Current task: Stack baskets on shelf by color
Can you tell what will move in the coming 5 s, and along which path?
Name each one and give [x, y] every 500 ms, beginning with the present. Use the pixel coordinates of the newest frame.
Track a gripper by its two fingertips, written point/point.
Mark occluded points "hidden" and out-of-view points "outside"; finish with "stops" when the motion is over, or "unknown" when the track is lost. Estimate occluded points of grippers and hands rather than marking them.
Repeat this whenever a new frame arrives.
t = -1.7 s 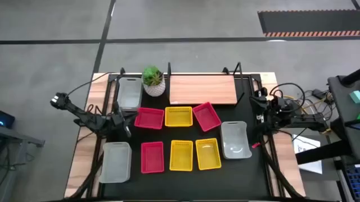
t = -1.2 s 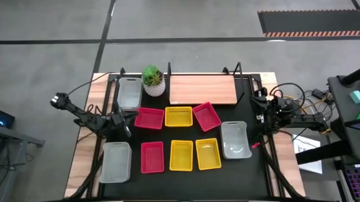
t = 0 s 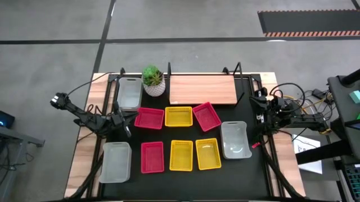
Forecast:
left gripper: [138, 112]/[138, 114] [138, 112]/[138, 114] [138, 112]/[138, 114] [138, 112]/[138, 114] [131, 103]/[132, 105] [115, 112]/[116, 114] [112, 114]/[112, 115] [114, 106]/[114, 107] [115, 99]/[116, 100] stops
right gripper: [249, 98]/[250, 97] [249, 98]/[250, 97] [249, 98]/[250, 97] [249, 98]/[250, 97] [249, 98]/[249, 96] [244, 99]/[245, 97] [223, 99]/[224, 97] [202, 112]/[202, 109] [196, 118]/[196, 114] [193, 119]/[196, 115] [191, 120]/[195, 116]

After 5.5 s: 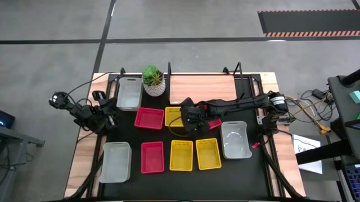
yellow plastic basket: [179, 117] [179, 117] [179, 117] [179, 117] [178, 116] [178, 116] [178, 116] [185, 106] [194, 93] [191, 84] [190, 85]
right gripper: [188, 121]/[195, 117] [189, 121]/[196, 116] [189, 120]/[196, 116] [189, 120]/[196, 115] [188, 120]/[194, 116] [187, 120]/[191, 117] [186, 121]/[188, 120] [188, 115]/[190, 114] [191, 104]/[193, 104] [187, 95]/[189, 96] [185, 94]/[188, 95]

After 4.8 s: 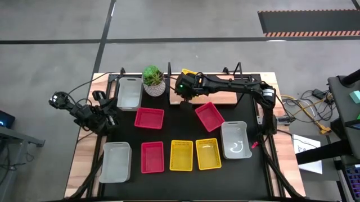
yellow plastic basket: [189, 83] [191, 88] [192, 89] [192, 89] [192, 89] [192, 89] [187, 88] [184, 88] stops
right gripper: [184, 94]/[187, 94] [186, 95]/[191, 95] [191, 93]/[196, 93] [196, 90]/[201, 91] [195, 89]/[199, 90] [201, 86]/[204, 87] [196, 87]/[198, 88] [192, 89]/[194, 90] [191, 90]/[193, 91] [191, 89]/[193, 90] [188, 92]/[190, 93]

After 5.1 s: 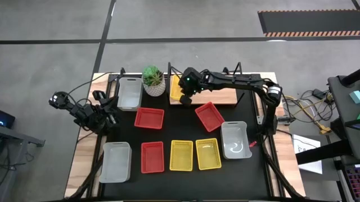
left gripper: [118, 96]/[119, 98] [118, 96]/[119, 98] [118, 96]/[119, 98] [118, 96]/[119, 98] [118, 96]/[119, 98] [118, 96]/[119, 98] [118, 96]/[119, 98] [118, 96]/[119, 98] [122, 109]/[123, 111] [125, 112]/[125, 114] [124, 109]/[125, 110]
right gripper: [187, 93]/[189, 94] [189, 95]/[191, 96] [190, 95]/[192, 96] [188, 94]/[191, 95] [186, 98]/[188, 99] [184, 100]/[186, 101] [183, 98]/[185, 99] [183, 108]/[186, 108] [200, 126]/[201, 122] [204, 127]/[207, 123] [208, 128]/[213, 123]

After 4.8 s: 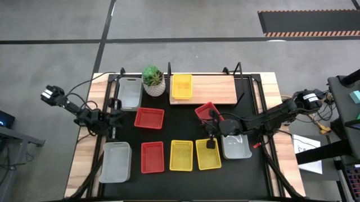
red plastic basket: [210, 117] [210, 117] [210, 117] [209, 117] [208, 116] [207, 109] [207, 94] [206, 87] [204, 87] stops
left gripper: [126, 114]/[126, 116] [121, 100]/[123, 102] [129, 103]/[130, 105] [131, 104]/[132, 106] [132, 104]/[132, 105] [132, 102]/[133, 104] stops
right gripper: [207, 128]/[210, 123] [209, 127]/[217, 123] [213, 127]/[220, 124] [213, 127]/[218, 125] [211, 127]/[215, 125] [207, 120]/[210, 120] [206, 105]/[208, 105] [205, 99]/[207, 99] [203, 98]/[205, 98] [201, 97]/[206, 98] [201, 94]/[207, 96]

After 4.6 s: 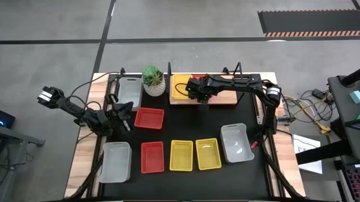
right gripper: [200, 97]/[206, 98] [201, 94]/[207, 95] [201, 90]/[207, 92] [202, 88]/[208, 90] [202, 88]/[209, 91] [203, 88]/[209, 91] [202, 85]/[208, 88] [198, 100]/[206, 101] [196, 117]/[204, 117] [190, 137]/[198, 134] [182, 157]/[191, 154]

